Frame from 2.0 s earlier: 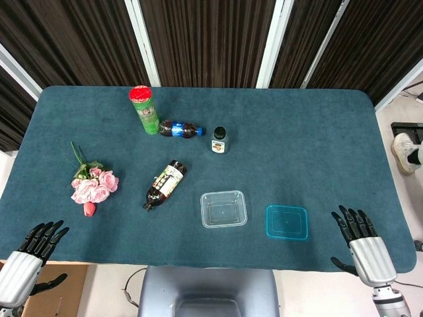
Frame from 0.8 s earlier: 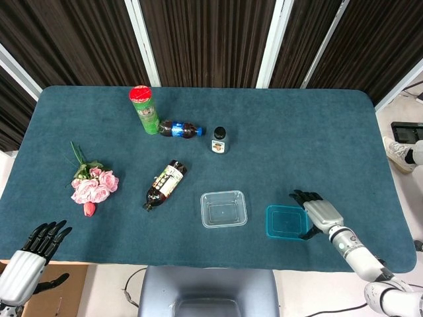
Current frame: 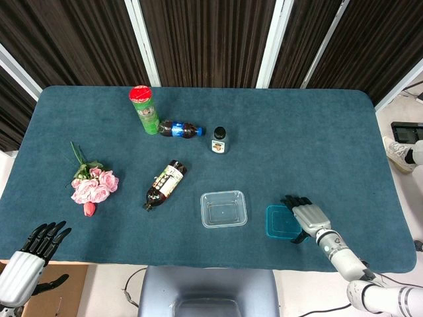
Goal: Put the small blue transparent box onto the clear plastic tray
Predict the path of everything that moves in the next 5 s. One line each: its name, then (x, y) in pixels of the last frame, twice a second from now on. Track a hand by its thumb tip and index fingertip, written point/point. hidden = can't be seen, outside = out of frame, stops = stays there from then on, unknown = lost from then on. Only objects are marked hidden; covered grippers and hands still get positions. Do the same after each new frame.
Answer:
blue transparent box lid: (287, 223) (287, 223) (287, 223) (287, 223) (287, 222) (286, 220) (284, 217) (280, 211) (257, 208) (229, 209) (221, 209)
right robot hand: (291, 241)/(281, 200) (289, 241)/(280, 201) (288, 242)/(279, 202) (288, 242)/(279, 203) (288, 241)/(279, 202) (287, 238)/(279, 200) (285, 236)/(279, 198) (281, 230)/(276, 192) (261, 229)/(251, 188) (236, 230)/(224, 189) (227, 229)/(219, 187)

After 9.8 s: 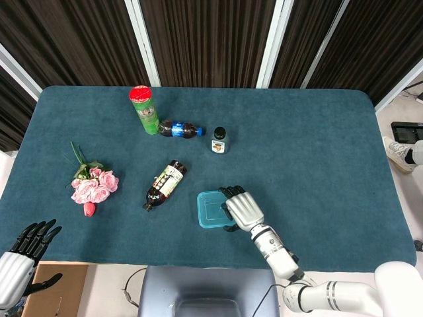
right robot hand: (223, 228)/(219, 189) (223, 227)/(219, 188) (224, 227)/(220, 188) (225, 226)/(221, 188) (225, 226)/(221, 188) (225, 227)/(221, 188) (226, 228)/(221, 189) (228, 228)/(218, 191) (236, 224)/(225, 194) (244, 221)/(235, 196) (243, 221)/(234, 197)

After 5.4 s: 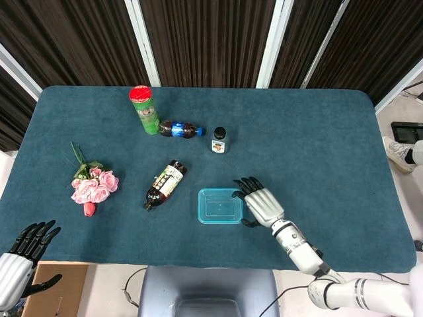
left robot hand: (61, 275)/(60, 228) (61, 273)/(59, 227) (61, 269)/(60, 221) (61, 267)/(59, 219) (61, 267)/(59, 219) (62, 266)/(61, 218) (63, 264)/(62, 216) stops
right robot hand: (241, 220)/(233, 195) (237, 221)/(226, 193) (237, 214)/(226, 189) (231, 214)/(222, 192) stops

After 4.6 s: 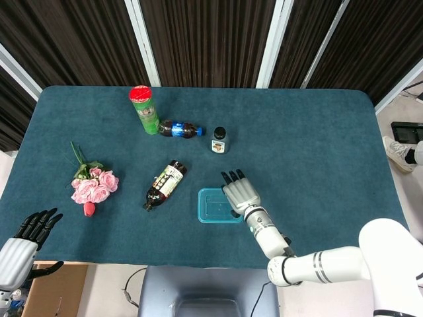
right robot hand: (232, 211)/(223, 192) (233, 211)/(223, 192) (233, 210)/(224, 192) (234, 212)/(224, 190) (232, 213)/(223, 188) (223, 217)/(212, 192) (219, 219)/(208, 194) (219, 217)/(210, 194) (219, 217)/(210, 194) (229, 213)/(219, 186) (235, 213)/(225, 187)

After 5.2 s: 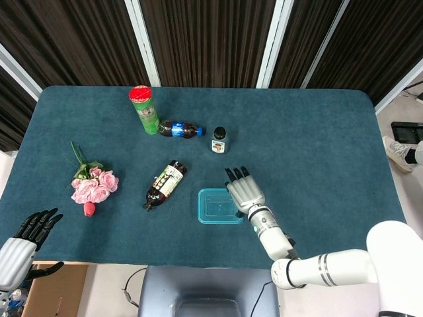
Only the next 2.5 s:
right robot hand: (237, 214)/(227, 188) (236, 211)/(228, 190) (238, 211)/(230, 190) (235, 206)/(229, 190) (234, 204)/(228, 190) (236, 208)/(229, 182)

